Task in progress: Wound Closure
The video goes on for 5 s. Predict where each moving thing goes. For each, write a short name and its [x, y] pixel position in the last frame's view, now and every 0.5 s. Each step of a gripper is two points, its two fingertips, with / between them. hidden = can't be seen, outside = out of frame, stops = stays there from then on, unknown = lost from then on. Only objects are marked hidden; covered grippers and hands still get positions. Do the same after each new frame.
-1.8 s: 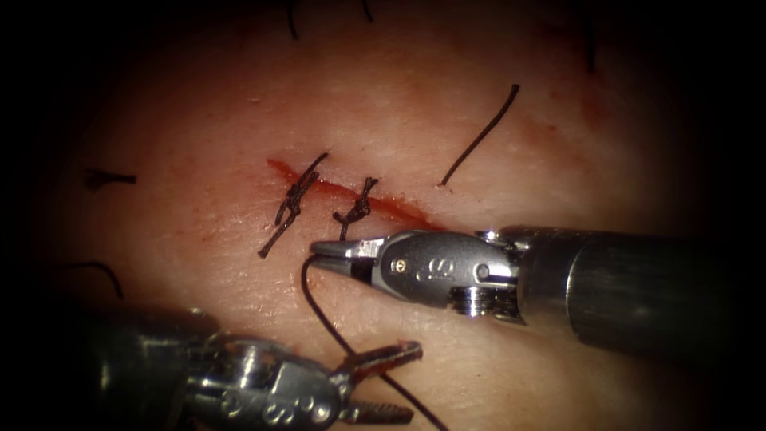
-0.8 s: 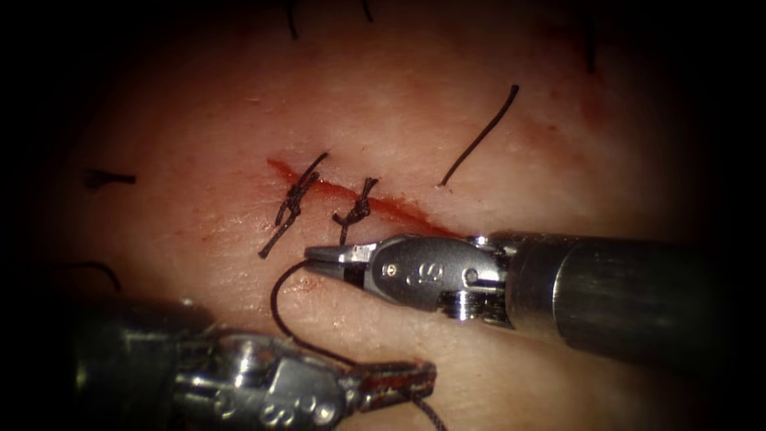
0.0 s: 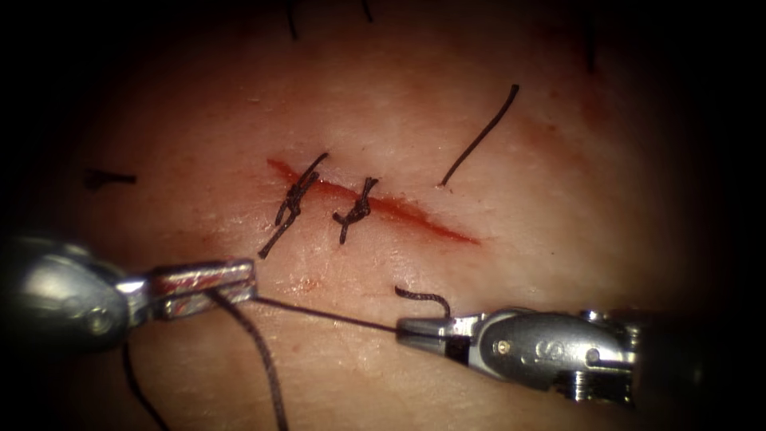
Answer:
black suture thread: [311, 314] [305, 293] [329, 291] [335, 283] [341, 275] [347, 287] [362, 279] [379, 290] [375, 296] [383, 297] [371, 299]
left gripper: [254, 267]/[256, 290] [278, 208]/[279, 232] [329, 217]/[329, 238] [336, 183]/[335, 201] [342, 150]/[341, 164] [357, 198]/[354, 213] [360, 251]/[357, 267] [405, 335]/[400, 353] [420, 319]/[415, 338] [385, 255]/[357, 317] [406, 249]/[376, 352]
right gripper: [399, 324]/[397, 338] [437, 312]/[430, 394] [426, 254]/[427, 266] [366, 263]/[367, 275] [305, 273]/[306, 285] [341, 230]/[340, 242] [364, 191]/[361, 205] [382, 153]/[351, 213] [334, 179]/[309, 251] [316, 212]/[310, 291] [316, 212]/[300, 286]

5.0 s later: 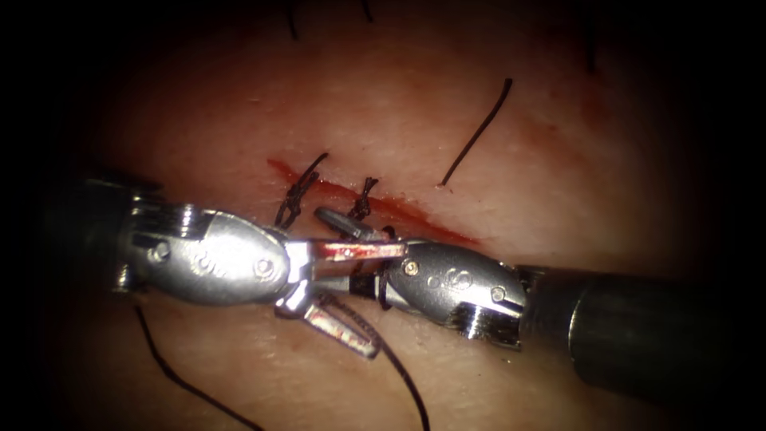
black suture thread: [371, 299] [347, 289] [322, 280] [317, 278] [322, 281] [328, 267] [372, 263] [378, 278] [360, 262] [339, 238] [338, 248]
left gripper: [406, 249]/[376, 352] [377, 285]/[349, 378] [349, 321]/[323, 403] [361, 313]/[336, 383] [354, 337]/[347, 362] [400, 405]/[396, 416] [463, 429]/[457, 429] [416, 222]/[407, 248] [380, 102]/[373, 126] [354, 17]/[349, 30] [331, 38]/[327, 51]
right gripper: [316, 212]/[300, 286] [318, 211]/[299, 285] [319, 211]/[298, 283] [319, 212]/[297, 283] [319, 212]/[298, 285] [332, 190]/[307, 261] [337, 186]/[310, 254] [316, 221]/[298, 291] [311, 245]/[302, 319] [310, 263]/[311, 343] [337, 249]/[333, 330]

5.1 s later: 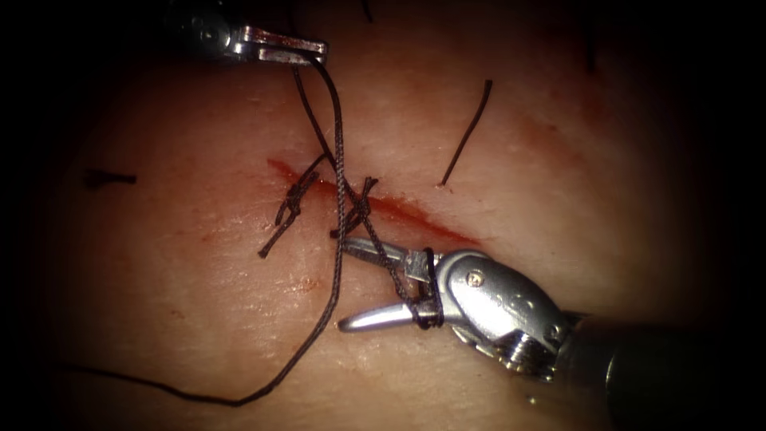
black suture thread: [339, 251] [347, 263] [347, 269] [347, 269] [369, 266] [392, 268] [413, 263] [419, 245] [416, 239] [383, 205] [350, 171]
left gripper: [327, 48]/[323, 61] [345, 89]/[341, 102] [337, 140]/[333, 153] [323, 198]/[320, 213] [351, 271]/[346, 286] [389, 309]/[384, 327] [397, 272]/[394, 290] [427, 221]/[424, 239] [436, 196]/[432, 215] outside outside
right gripper: [343, 244]/[339, 326] [329, 237]/[326, 321] [336, 206]/[327, 289] [348, 181]/[339, 261] [369, 158]/[344, 231] [407, 144]/[363, 206] [492, 134]/[431, 181] [498, 101]/[438, 136] [491, 90]/[433, 122] [456, 139]/[415, 164] [421, 188]/[396, 207]

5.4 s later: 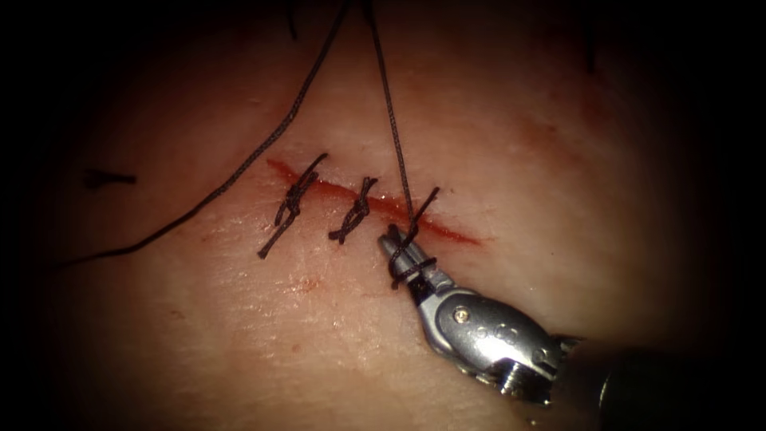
black suture thread: [323, 144] [341, 144] [350, 148] [360, 150] [370, 150] [379, 150] [387, 150] [393, 150] [395, 150] [387, 156] [382, 161]
curved metal needle: hidden hidden [101, 314] [100, 312] [110, 310] [129, 309] [147, 308] [158, 306] [162, 305] [158, 304] [156, 304]
right gripper: [393, 227]/[382, 241] [385, 245]/[373, 256] [385, 301]/[372, 312] [384, 320]/[372, 330] [383, 318]/[371, 328] [380, 318]/[368, 329] [378, 318]/[366, 329] [374, 322]/[363, 333] [372, 324]/[361, 336] [371, 342]/[339, 397] [415, 351]/[386, 426]

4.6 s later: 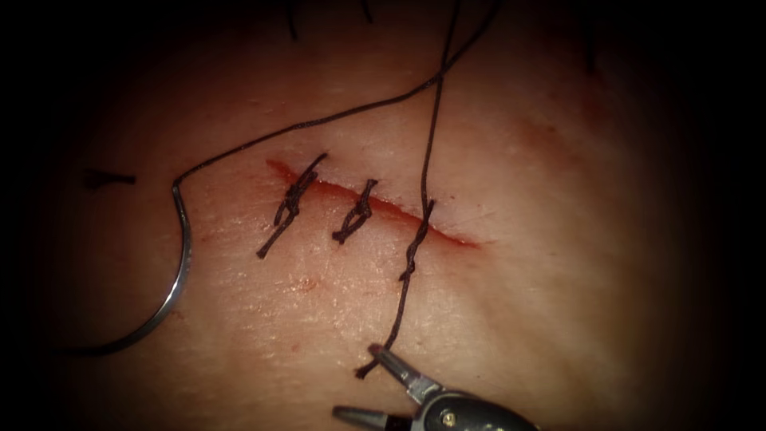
black suture thread: [385, 158] [381, 162] [374, 167] [366, 173] [365, 180] [373, 206] [379, 204] [375, 203] [370, 202] stops
curved metal needle: [157, 304] [156, 304] [160, 307] [165, 310] [169, 311] stops
left gripper: outside outside outside outside outside [336, 91]/[329, 113] [353, 119]/[347, 136] [335, 118]/[329, 135] [317, 118]/[311, 134] [299, 117]/[293, 133] [301, 122]/[295, 137]
right gripper: [371, 346]/[334, 412] [426, 352]/[399, 429] [419, 249]/[403, 296] [412, 145]/[408, 162] [327, 103]/[326, 115] [327, 55]/[324, 63] [310, 47]/[308, 59] [332, 85]/[333, 98] [354, 123]/[358, 137] [376, 160]/[383, 176] [409, 137]/[412, 150]

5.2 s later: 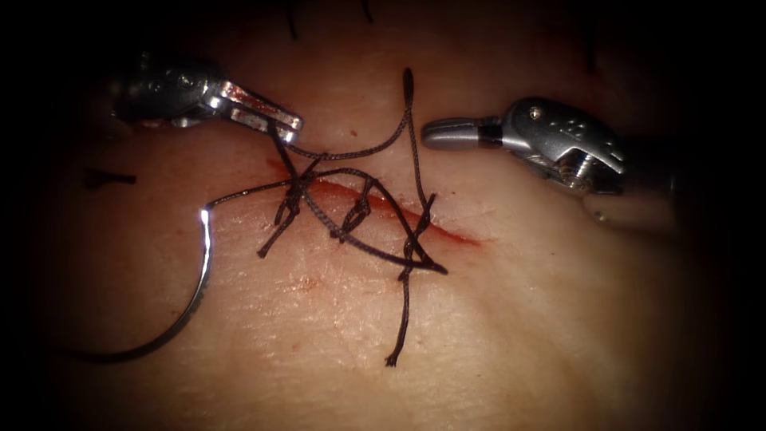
black suture thread: [367, 204] [383, 210] [383, 206] [383, 210] [393, 212] [395, 218] [393, 221] [390, 218] [385, 216] stops
left gripper: [302, 123]/[296, 139] [346, 138]/[339, 154] [352, 150]/[346, 165] [353, 146]/[347, 160] [360, 146]/[354, 160] [357, 148]/[351, 164] [350, 129]/[344, 143] [338, 142]/[332, 156] [323, 154]/[317, 169] [327, 137]/[321, 150] [340, 129]/[334, 141]
right gripper: [423, 128]/[424, 140] [379, 108]/[379, 119] [365, 78]/[366, 90] [354, 91]/[372, 153] [405, 114]/[439, 184] [406, 192]/[450, 271] [401, 260]/[450, 334] [403, 231]/[452, 301] [410, 194]/[454, 263] [416, 224]/[451, 286] [409, 236]/[443, 292]

